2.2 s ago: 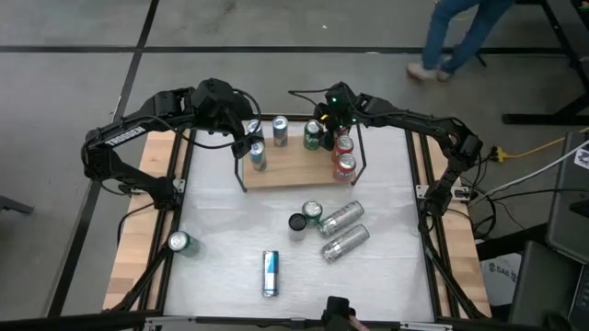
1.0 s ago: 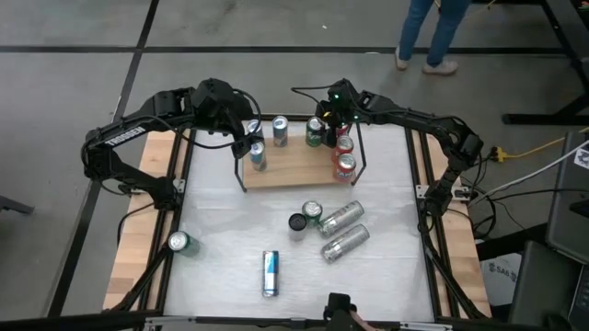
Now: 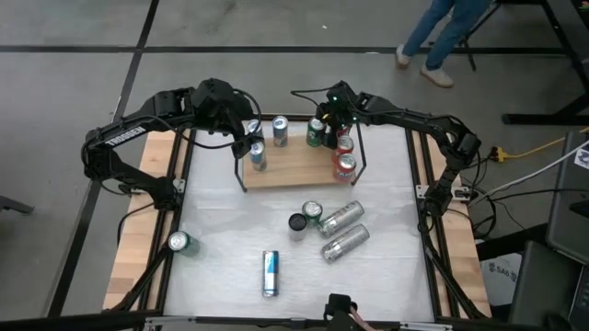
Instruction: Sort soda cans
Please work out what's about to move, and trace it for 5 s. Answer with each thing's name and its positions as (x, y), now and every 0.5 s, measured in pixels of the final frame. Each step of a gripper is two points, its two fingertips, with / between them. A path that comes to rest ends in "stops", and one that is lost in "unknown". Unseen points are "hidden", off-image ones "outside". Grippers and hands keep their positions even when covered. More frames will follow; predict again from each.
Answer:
silver soda can: (346, 243) (346, 243) (346, 243) (346, 243) (346, 243) (346, 243) (346, 243) (347, 245) (351, 250) (354, 256) (358, 263)
robot's left gripper: (255, 117)/(263, 138) (255, 117)/(263, 138) (259, 121)/(266, 142) (280, 152)/(283, 174) (295, 177)/(296, 196) (297, 185)/(298, 199) (298, 191)/(299, 205) (303, 194)/(304, 208) (304, 186)/(305, 200) (297, 189)/(298, 203) (297, 189)/(298, 203)
robot's right gripper: (315, 136)/(319, 118) (316, 130)/(321, 111) (322, 148)/(322, 127) (333, 189)/(330, 167) (337, 204)/(336, 182) (329, 208)/(330, 186) (325, 205)/(327, 184) (322, 210)/(323, 188) (322, 211)/(322, 190) (330, 210)/(330, 189) (351, 237)/(351, 215)

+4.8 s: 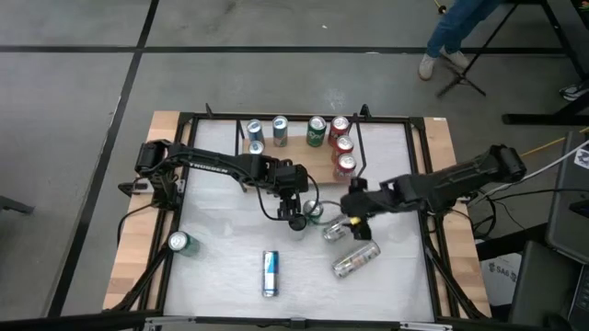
silver soda can: (356, 259) (361, 268) (364, 274) (367, 278) (360, 266) (354, 255) (347, 245) stops
robot's right gripper: (342, 224)/(341, 202) (359, 256)/(358, 234) (369, 273)/(367, 251) (372, 274)/(369, 252) (359, 254)/(362, 232) (351, 246)/(356, 223) (336, 213)/(345, 193) (327, 207)/(335, 187) (326, 207)/(335, 187) (325, 210)/(333, 190) (324, 214)/(330, 194)

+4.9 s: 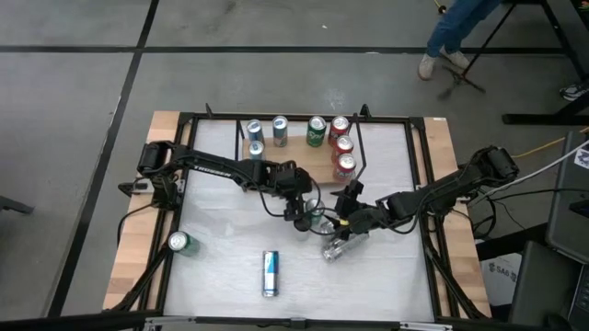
robot's left gripper: (303, 188)/(305, 202) (302, 185)/(304, 199) (303, 192)/(304, 206) (307, 187)/(309, 200) (308, 182)/(310, 196) (298, 173)/(301, 188) (283, 169)/(285, 184) stops
robot's right gripper: (323, 214)/(330, 194) (325, 211)/(332, 191) (327, 206)/(335, 186) (324, 212)/(331, 191) (323, 211)/(330, 191) (320, 215)/(324, 191) (318, 211)/(320, 189) (317, 216)/(318, 194) stops

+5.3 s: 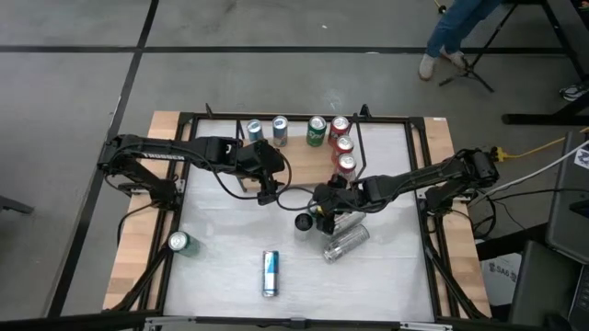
green soda can: (317, 212) (317, 212) (317, 212) (315, 205) (314, 194) (315, 170) (318, 158) stops
robot's right gripper: (312, 214)/(318, 195) (311, 215)/(319, 197) (312, 214)/(318, 198) (313, 212)/(317, 196) (313, 201)/(314, 183) (315, 174)/(316, 156) (318, 162)/(319, 145) stops

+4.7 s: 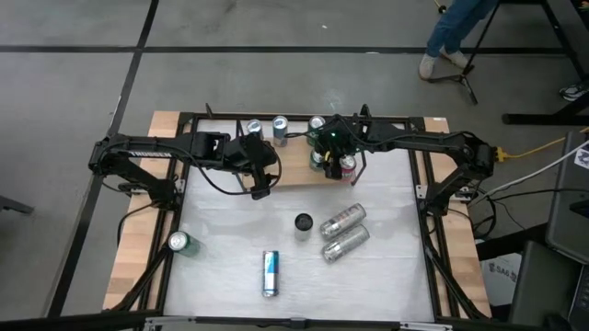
robot's left gripper: (276, 161)/(279, 176) (276, 161)/(279, 176) (276, 161)/(279, 176) (276, 161)/(279, 176) (276, 161)/(279, 176) (276, 161)/(279, 176) (276, 161)/(279, 176) (276, 161)/(279, 176) (275, 165)/(278, 179) (233, 201)/(238, 213) (214, 214)/(218, 229)
robot's right gripper: (318, 164)/(319, 147) (318, 166)/(319, 146) (317, 162)/(319, 140) (320, 159)/(323, 137) (309, 172)/(310, 148) (312, 196)/(314, 173) (313, 191)/(317, 169) (315, 178)/(321, 157) stops

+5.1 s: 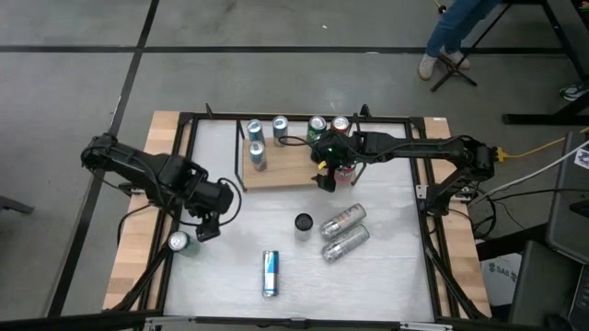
green soda can: (184, 244) (184, 244) hidden hidden hidden hidden hidden (202, 245) (218, 224) (230, 208) (230, 209)
robot's left gripper: (211, 214)/(215, 230) (197, 222)/(199, 244) (179, 228)/(179, 251) (178, 231)/(178, 253) (181, 233)/(182, 255) (182, 235)/(182, 256) (179, 237)/(184, 254) (193, 235)/(205, 246) (216, 215)/(231, 219) (220, 204)/(236, 205) (219, 203)/(238, 205)

